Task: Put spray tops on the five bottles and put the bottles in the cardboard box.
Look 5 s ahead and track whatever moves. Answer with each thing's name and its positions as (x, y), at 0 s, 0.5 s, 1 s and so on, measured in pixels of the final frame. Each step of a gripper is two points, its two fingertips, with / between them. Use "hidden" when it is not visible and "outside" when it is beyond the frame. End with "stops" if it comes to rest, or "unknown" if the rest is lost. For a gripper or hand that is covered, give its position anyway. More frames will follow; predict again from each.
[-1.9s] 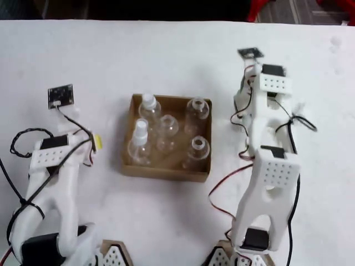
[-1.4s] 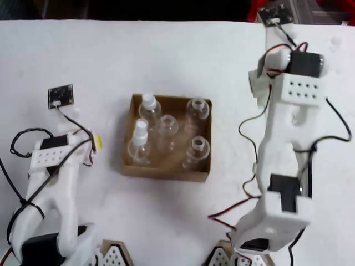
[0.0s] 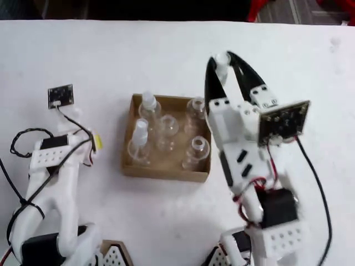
white spray top: (222, 68) (187, 62) (174, 67) (174, 80) (174, 95) (173, 103) (172, 109) (171, 114) (171, 116) stops
right gripper: (211, 57)/(228, 52) (177, 52)/(192, 44) (163, 58)/(177, 52) (164, 71)/(177, 65) (165, 86)/(177, 80) (165, 95)/(176, 90) (164, 101)/(176, 96) (163, 107)/(175, 102) (162, 110)/(176, 104) (162, 113)/(177, 105) (174, 112)/(191, 105)

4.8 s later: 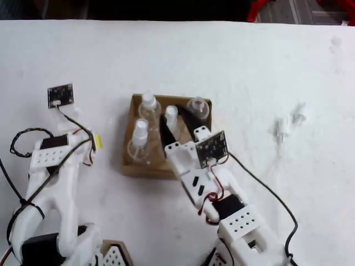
right gripper: (161, 114)/(177, 106) (192, 109)/(210, 103) (224, 103)/(243, 100) (255, 98)/(275, 96) (283, 116)/(302, 120) (297, 124)/(316, 130) (281, 121)/(300, 124) (283, 125)/(301, 127) (278, 125)/(294, 127) (278, 126)/(290, 129) (287, 106)/(298, 108)

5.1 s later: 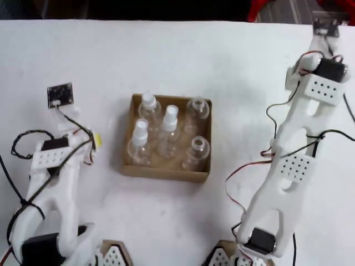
white spray top: hidden hidden hidden (258, 64) (235, 49) (202, 42) (193, 52) (187, 52) (188, 53) (186, 59) (181, 65)
right gripper: (289, 101)/(300, 103) (287, 94)/(300, 95) (281, 83)/(295, 83) (252, 56)/(268, 55) (224, 33)/(240, 28) (187, 27)/(204, 22) (179, 40)/(193, 33) (173, 40)/(186, 33) (175, 42)/(188, 35) (172, 48)/(186, 41) (167, 54)/(180, 46)

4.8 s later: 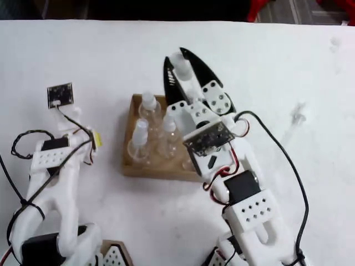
white spray top: (181, 66) (181, 62) (181, 57) (179, 54) (177, 52) (178, 56) (179, 56) (180, 60) (186, 64) (191, 74) (196, 81)
right gripper: (167, 56)/(180, 48) (167, 51)/(181, 43) (168, 46)/(181, 39) (166, 43)/(179, 35) (164, 42)/(177, 34) (165, 45)/(177, 37) (166, 45)/(178, 37) (167, 49)/(179, 42) (175, 53)/(187, 47) (182, 62)/(193, 58) (188, 70)/(199, 67)

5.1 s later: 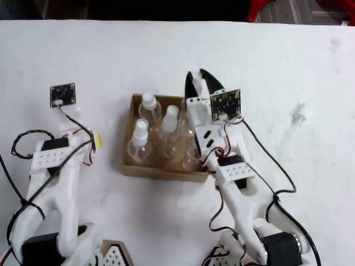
white spray top: (197, 83) (197, 85) (199, 93) (200, 98) (199, 100) (197, 101) (196, 102) (196, 103) stops
right gripper: (190, 71)/(200, 69) (190, 74)/(200, 72) (190, 83)/(207, 78) (189, 88)/(211, 82) (188, 88)/(211, 82) (183, 90)/(206, 82) (184, 88)/(199, 83) (187, 86)/(194, 83) (186, 86)/(192, 84) (186, 86)/(195, 83) (187, 84)/(209, 75)

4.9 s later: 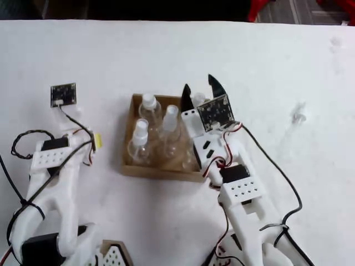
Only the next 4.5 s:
right gripper: (186, 84)/(209, 74) (191, 85)/(211, 79) (195, 86)/(214, 88) (194, 88)/(209, 90) (191, 88)/(207, 88) (188, 88)/(205, 86) (217, 67)/(241, 66) (248, 60)/(275, 61) (268, 82)/(290, 85) (287, 104)/(304, 108)

